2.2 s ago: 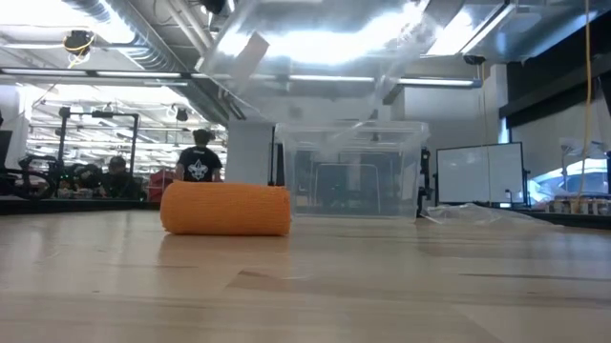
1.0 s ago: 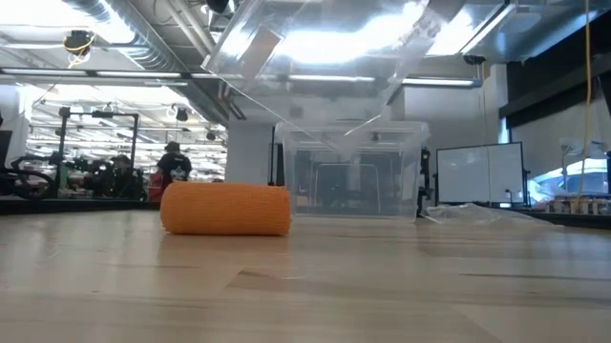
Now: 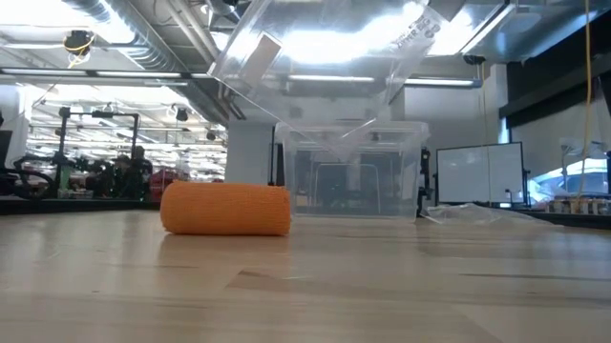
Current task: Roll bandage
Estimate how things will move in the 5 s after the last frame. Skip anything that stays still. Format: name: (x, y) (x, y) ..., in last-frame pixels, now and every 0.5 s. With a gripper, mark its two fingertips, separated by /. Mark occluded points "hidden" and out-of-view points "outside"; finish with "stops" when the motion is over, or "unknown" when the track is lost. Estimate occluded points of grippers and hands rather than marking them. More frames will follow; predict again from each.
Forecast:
clear zip bag with label: (336, 51) (332, 50) (357, 51) (381, 52) (405, 98) (387, 131) (360, 133) (356, 130) (355, 119) (348, 109) (368, 117)
robot's left gripper: outside outside outside (255, 47)/(254, 42) outside (311, 82)/(312, 71) (311, 88)/(311, 79) (323, 104)/(325, 97) (316, 57)/(316, 57) (332, 39)/(332, 39) (324, 49)/(324, 49)
robot's right gripper: outside outside outside outside outside (369, 17)/(369, 17) (369, 21)/(369, 21) (369, 15)/(369, 15) (379, 26)/(376, 31) outside (359, 61)/(341, 44)

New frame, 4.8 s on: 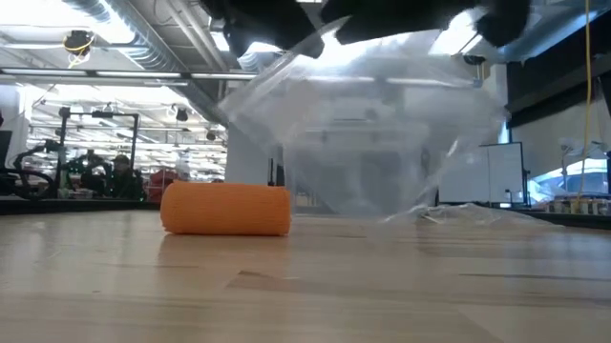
clear zip bag with label: (368, 116) (368, 119) (363, 119) (359, 118) (355, 118) (342, 126) (329, 131) (328, 138) (336, 146) (345, 154) (356, 155)
robot's left gripper: (322, 51)/(322, 50) (324, 51)/(324, 50) (324, 53)/(324, 53) (324, 54)/(324, 54) (325, 53)/(325, 53) (325, 54)/(325, 53) (325, 52)/(326, 51) (304, 80)/(304, 80) (324, 70)/(325, 70) (359, 100)/(360, 100) (367, 91)/(368, 90)
robot's right gripper: (338, 35)/(325, 18) (371, 38)/(345, 28) (345, 53)/(326, 40) (387, 94)/(359, 81) (343, 21)/(326, 9) (347, 58)/(330, 43) (334, 93)/(320, 78) (366, 87)/(365, 87) (368, 121)/(368, 121) (353, 110)/(353, 110) (345, 108)/(345, 108)

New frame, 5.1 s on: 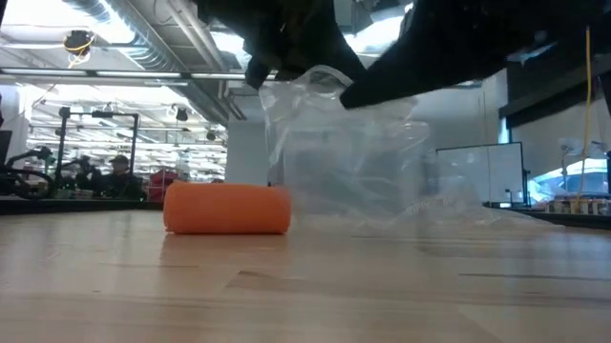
orange bandage roll: (227, 208) (227, 208) (227, 208) (227, 208) (227, 208) (251, 201) (334, 178) (509, 76) hidden (492, 2) (487, 13)
clear zip bag with label: (358, 154) (406, 141) (393, 48) (335, 64) (277, 81) (280, 77) (288, 81) (354, 129) (440, 73) (419, 59) (394, 51)
robot's left gripper: (368, 86)/(368, 85) (367, 83)/(368, 82) (339, 11)/(340, 11) (265, 15)/(265, 15) (254, 20)/(255, 19) (254, 19)/(255, 19) (250, 37)/(251, 36) (319, 85)/(320, 84) outside outside outside
robot's right gripper: (341, 102)/(342, 103) outside/(364, 30) outside (422, 12)/(391, 44) (258, 161)/(267, 153) (258, 219)/(260, 211) (370, 186)/(364, 180) (609, 108)/(578, 107) outside outside (516, 28)/(509, 34)

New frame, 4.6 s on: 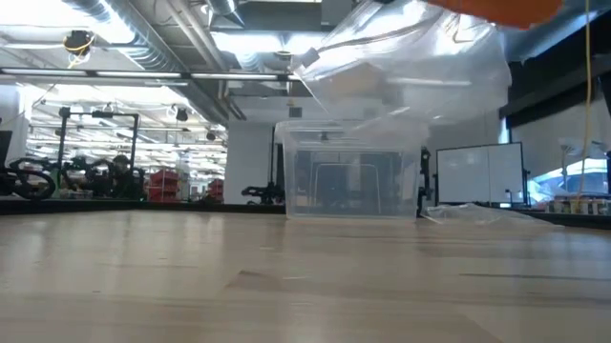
orange bandage roll: (492, 2) (486, 16) (478, 32) (480, 36) (476, 33) (448, 23) (413, 0) (382, 5) (371, 37) (376, 99) (478, 120)
clear zip bag with label: (409, 59) (391, 50) (384, 41) (382, 38) (386, 32) (372, 10) (373, 4) (375, 2) (369, 22) (391, 68) (484, 82)
robot's right gripper: outside (517, 28)/(509, 34) (512, 41)/(507, 45) (510, 45)/(505, 50) (504, 43)/(500, 49) (479, 15)/(477, 26) outside outside outside outside outside

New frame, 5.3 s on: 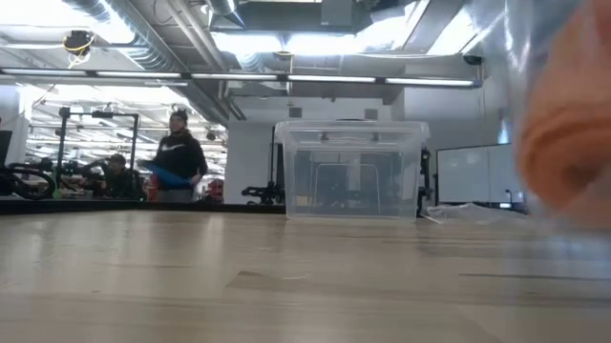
orange bandage roll: (587, 119) (578, 143) (564, 176) (554, 193) (552, 195) (546, 196) (537, 197) (536, 189) (541, 174) (550, 173) (551, 180)
clear zip bag with label: (568, 86) (544, 105) (524, 118) (516, 127) (517, 129) (515, 129) (512, 129) (514, 121) (522, 109) (529, 105) (532, 108)
robot's left gripper: outside outside outside (343, 65)/(366, 39) (389, 71)/(405, 54) (400, 64)/(400, 64) (403, 30)/(403, 30) outside outside outside outside

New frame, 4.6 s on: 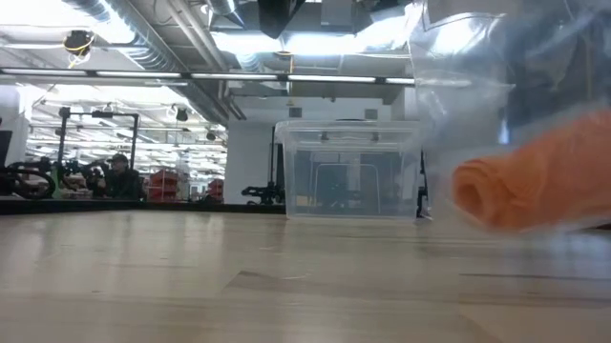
orange bandage roll: (552, 173) (550, 182) (549, 190) (551, 197) (560, 201) (568, 205) (570, 206) (563, 203) (530, 195) (560, 209) (577, 217)
clear zip bag with label: (530, 105) (532, 109) (535, 114) (538, 118) (542, 122) (546, 126) (547, 128) (542, 125) (520, 129) (547, 133) (563, 135)
robot's left gripper: outside outside outside (431, 1)/outside (428, 2)/(428, 2) (387, 2)/(387, 2) (433, 11)/outside (456, 13)/(464, 5) (415, 26)/(415, 26) (418, 20)/(419, 19) (460, 36)/(477, 23)
robot's right gripper: outside outside outside outside outside (457, 8)/(453, 12) (463, 4)/(459, 8) (460, 3)/(456, 7) (441, 11)/(438, 15) (490, 49)/(487, 52) (483, 38)/(479, 42)

